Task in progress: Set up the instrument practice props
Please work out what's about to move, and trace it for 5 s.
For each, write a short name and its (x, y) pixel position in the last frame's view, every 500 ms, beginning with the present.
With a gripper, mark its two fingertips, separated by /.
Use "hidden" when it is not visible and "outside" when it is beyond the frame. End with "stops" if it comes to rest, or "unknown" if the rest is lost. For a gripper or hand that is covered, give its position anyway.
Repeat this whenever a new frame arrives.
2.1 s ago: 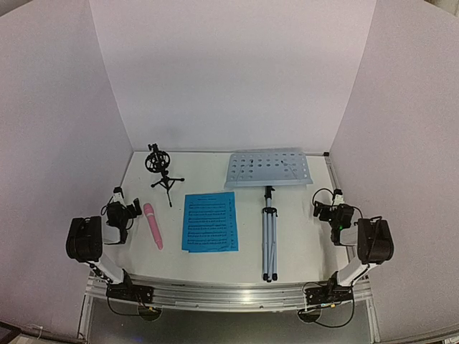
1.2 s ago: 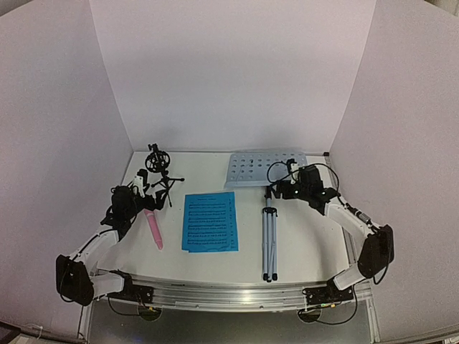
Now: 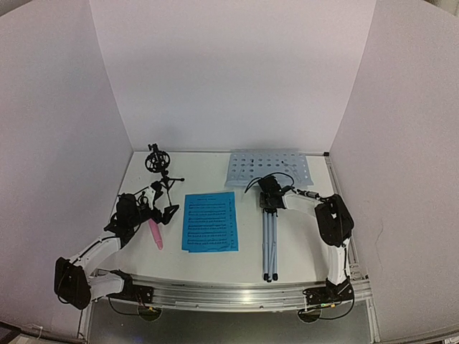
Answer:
light blue music stand: (270, 197) (269, 196) (269, 195) (270, 193) (274, 181) (269, 153) (262, 138) (268, 107) (262, 110) (265, 114) (275, 121)
left gripper: (179, 206)/(164, 192) (179, 204)/(163, 191) (179, 204)/(163, 190) (179, 203)/(164, 190) (186, 202)/(172, 187) (211, 198)/(200, 181) (246, 193)/(237, 176) (252, 181)/(245, 163) (257, 176)/(251, 166) (262, 175)/(258, 171) (268, 178)/(265, 174)
right gripper: (265, 204)/(273, 203) (265, 203)/(272, 202) (266, 202)/(272, 202) (267, 202)/(273, 202) (269, 195)/(275, 195) (265, 175)/(271, 174) (259, 162)/(265, 161) (258, 145)/(264, 144) (257, 147)/(263, 146) (260, 150)/(266, 149) (269, 157)/(275, 157)

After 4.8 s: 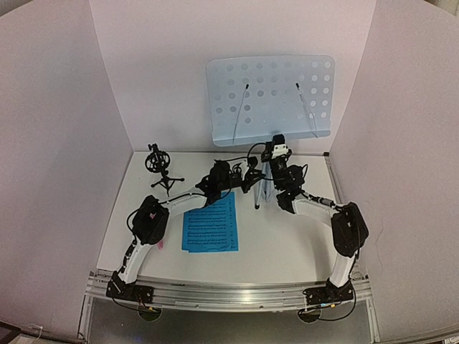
light blue music stand: (270, 117) (277, 121) (282, 123) (286, 125) (285, 126) (284, 127) (288, 125) (286, 127) (289, 128) (292, 129) (293, 130)
left gripper: (265, 175)/(262, 171) (268, 179)/(265, 175) (268, 180)/(265, 176) (268, 181)/(265, 177) (267, 181)/(265, 176) (266, 180)/(264, 176) (266, 179)/(263, 175) (266, 181)/(263, 177) (265, 185)/(263, 180) (265, 188)/(263, 183) (265, 190)/(263, 186)
right gripper: (265, 153)/(270, 153) (271, 161)/(278, 159) (274, 167)/(283, 163) (277, 172)/(288, 167) (276, 176)/(285, 171) (274, 178)/(281, 175) (274, 180)/(279, 177) (277, 183)/(281, 180) (280, 187)/(284, 184) (282, 190)/(286, 186) (284, 192)/(289, 189)

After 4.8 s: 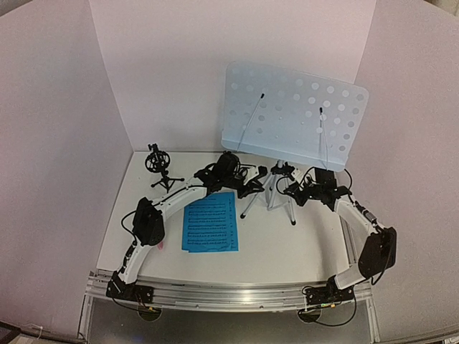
light blue music stand: (293, 130) (294, 132) (297, 132) (298, 133) (314, 130) (331, 127) (331, 128) (327, 127) (325, 126) (318, 123) (306, 119)
left gripper: (265, 189)/(263, 185) (265, 192)/(263, 188) (267, 194)/(265, 190) (268, 195)/(265, 191) (257, 196)/(254, 191) (247, 195)/(244, 189) (259, 196)/(257, 185) (275, 203)/(271, 189) (279, 206)/(275, 198) (275, 204)/(271, 198) (265, 198)/(262, 193)
right gripper: (283, 191)/(288, 188) (286, 194)/(290, 190) (289, 195)/(293, 192) (291, 196)/(295, 192) (306, 193)/(310, 189) (322, 189)/(325, 186) (320, 190)/(323, 186) (317, 189)/(320, 186) (315, 189)/(318, 186) (308, 186)/(312, 183) (299, 181)/(303, 178)

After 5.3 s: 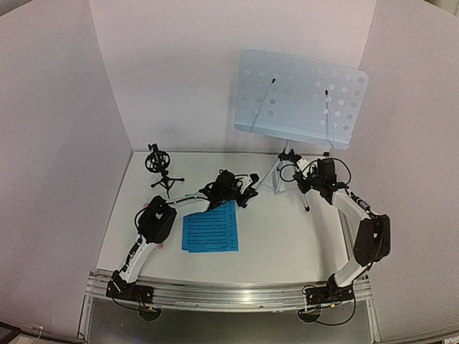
left gripper: (258, 193)/(255, 189) (257, 200)/(254, 196) (257, 202)/(254, 199) stops
right gripper: (293, 177)/(297, 174) (292, 181)/(297, 178) (294, 185)/(298, 182) (297, 188)/(303, 182) (301, 185)/(310, 178) (296, 172)/(299, 166) (291, 161)/(290, 157) (291, 161)/(289, 156) (290, 161)/(288, 156) (295, 168)/(293, 156) (309, 164)/(305, 155)

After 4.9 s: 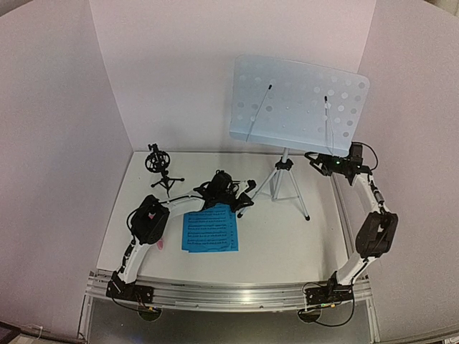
right gripper: (310, 163)/(305, 155) (302, 171)/(305, 158) (295, 172)/(298, 157) (291, 171)/(293, 157) (289, 169)/(291, 158) (288, 166)/(289, 159) (286, 164)/(287, 160) (288, 163)/(288, 160) (289, 162)/(290, 159) (290, 163)/(290, 161) (292, 172)/(292, 167)

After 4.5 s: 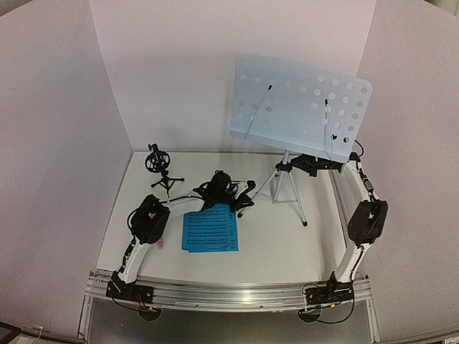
right gripper: (290, 163)/(290, 161) (292, 172)/(292, 167) (294, 180)/(294, 173) (297, 175)/(297, 169) (298, 168)/(299, 162) (294, 167)/(294, 162) (293, 166)/(293, 162) (293, 167)/(293, 162) (294, 170)/(292, 159) (305, 165)/(302, 158) (303, 177)/(308, 167)

